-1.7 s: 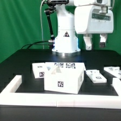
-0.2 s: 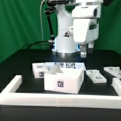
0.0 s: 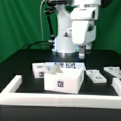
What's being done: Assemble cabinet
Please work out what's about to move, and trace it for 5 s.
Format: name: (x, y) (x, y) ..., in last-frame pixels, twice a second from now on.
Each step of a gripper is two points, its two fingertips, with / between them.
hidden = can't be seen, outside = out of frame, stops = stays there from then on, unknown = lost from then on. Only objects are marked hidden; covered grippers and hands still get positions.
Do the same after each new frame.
gripper: (82, 58)/(87, 54) (72, 65)/(77, 60) (72, 68)/(76, 63) (74, 74)/(78, 68) (75, 73)/(80, 68) (77, 70)/(84, 66) (76, 74)/(84, 69) (78, 77)/(83, 73) (80, 75)/(81, 75) (80, 75)/(81, 75) (79, 75)/(79, 75)

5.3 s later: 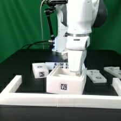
white cabinet body: (67, 81) (79, 84) (93, 86) (99, 87) (101, 88) stops
gripper: (79, 75)/(79, 75) (89, 78)/(89, 77) (97, 80)/(97, 79) (104, 80)/(104, 80) (106, 81)/(105, 79) (107, 82)/(104, 75) (108, 66)/(104, 61) (114, 63)/(109, 59) (116, 63)/(109, 59) outside/(112, 60) outside/(112, 64)

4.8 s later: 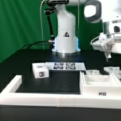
white cabinet door with handle: (116, 73) (116, 73) (116, 73) (116, 73) (116, 73) (113, 69) (107, 67) (104, 67) (101, 67) (100, 68) (100, 69)
gripper: outside/(111, 62) outside/(111, 67) outside/(114, 67) (120, 70)/(115, 68) (118, 70)/(116, 70) (113, 66)/(112, 66) (105, 64)/(104, 64) (103, 64)/(103, 63) (102, 64)/(102, 64) (97, 65)/(97, 64) (100, 67)/(99, 66)

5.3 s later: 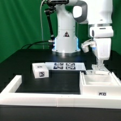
white cabinet door with handle: (101, 70) (101, 70) (101, 71) (101, 72) (102, 72) (103, 75) (106, 79) (106, 81) stops
gripper: (100, 67)/(100, 67) (101, 67)/(101, 67) (100, 68)/(99, 67) (100, 70)/(100, 69) (101, 71)/(100, 70) (102, 74)/(102, 73) (105, 77)/(105, 76) (105, 78)/(104, 77) (106, 78)/(104, 75) (110, 67)/(103, 62) (108, 62)/(100, 58)

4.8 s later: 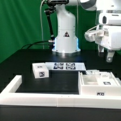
white cabinet door with handle: (96, 76) (96, 76) (96, 76) (96, 76) (96, 76) (96, 76) (95, 76) (94, 75) (89, 71) (87, 68) (84, 66)
gripper: (109, 60)/(102, 56) (107, 63)/(99, 59) (106, 65)/(96, 61) (104, 69)/(94, 64) (100, 75)/(92, 69) (98, 75)/(93, 71) (96, 74)/(95, 73) (93, 72)/(93, 71) (87, 67)/(87, 66) (88, 66)/(87, 65) (85, 64)/(84, 64)

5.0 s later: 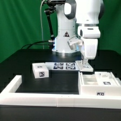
white cabinet door with handle: (84, 66) (80, 66) (82, 67) (84, 67) (85, 68) (86, 68) (86, 69) (86, 69) (87, 69) (85, 69) (87, 69)
gripper: (85, 64)/(84, 64) (81, 64)/(81, 64) (83, 65)/(83, 64) (85, 65)/(85, 64) (86, 66)/(86, 66) (86, 67)/(86, 66) (86, 67)/(86, 67) (87, 67)/(86, 67) (88, 67)/(88, 66) (86, 67)/(86, 67) (87, 68)/(87, 67)

